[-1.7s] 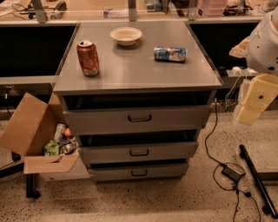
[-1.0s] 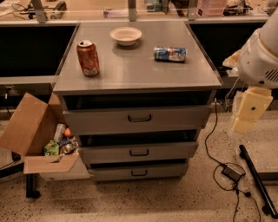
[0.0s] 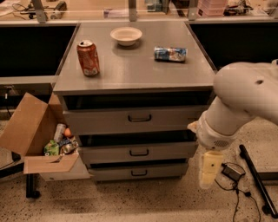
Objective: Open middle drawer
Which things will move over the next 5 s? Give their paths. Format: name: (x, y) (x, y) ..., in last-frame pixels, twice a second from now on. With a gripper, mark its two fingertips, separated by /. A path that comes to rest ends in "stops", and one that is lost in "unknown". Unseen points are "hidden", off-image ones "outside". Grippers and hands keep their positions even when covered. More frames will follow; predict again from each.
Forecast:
robot gripper: (188, 127)/(205, 187) (185, 138)/(200, 194) (181, 144)/(197, 196) (179, 148)/(193, 195) (177, 148)/(190, 192) (179, 144)/(189, 184) (179, 140)/(187, 178) (177, 139)/(183, 175) (174, 139)/(178, 170) (173, 143)/(174, 159) (173, 146)/(174, 158)

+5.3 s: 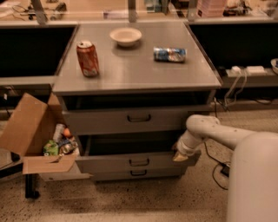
grey drawer with black handle: (138, 153) (138, 154) (138, 154) (139, 155) (139, 156) (139, 157) (139, 160) (139, 164) (140, 167) stops
robot gripper: (172, 147)/(174, 160) (173, 148)/(174, 160) (172, 144)/(177, 168) (172, 142)/(180, 177) (170, 148)/(179, 181) (169, 154)/(178, 185) (167, 163)/(175, 183) (169, 170)/(174, 185) (170, 176)/(174, 187) (171, 178)/(174, 188) (171, 178)/(175, 189)

